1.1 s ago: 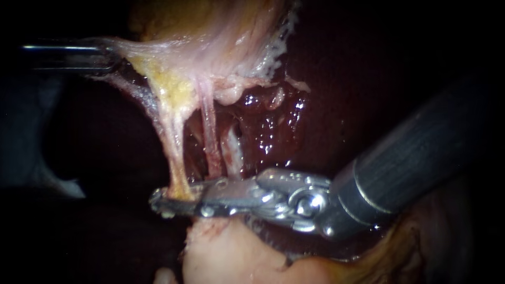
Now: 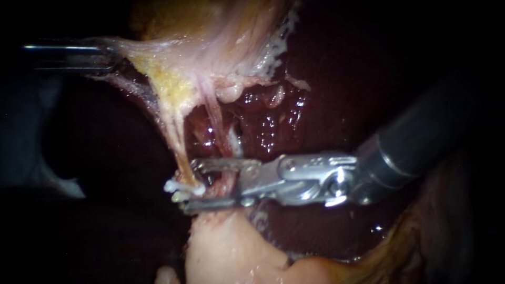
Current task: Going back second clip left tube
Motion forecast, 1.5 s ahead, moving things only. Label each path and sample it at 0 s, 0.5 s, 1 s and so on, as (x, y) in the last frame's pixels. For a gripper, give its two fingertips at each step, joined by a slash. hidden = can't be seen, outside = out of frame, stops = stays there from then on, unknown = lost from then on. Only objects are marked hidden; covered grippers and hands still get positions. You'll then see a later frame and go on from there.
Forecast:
white surgical clip: (184, 188) (183, 188) (185, 189) (196, 191)
white surgical clip: (189, 200) (189, 200) (191, 200) (201, 203)
yellowish tissue tube: (179, 152) (179, 152) (181, 153) (196, 157)
gallbladder: (204, 41) (204, 41) (206, 42) (219, 45)
left gripper: (124, 55)/(122, 67) (124, 55)/(122, 67) (126, 56)/(124, 68) (147, 63)/(144, 75)
right gripper: (193, 164)/(181, 207) (261, 146)/(255, 194) (301, 139)/(297, 189) (301, 139)/(297, 189)

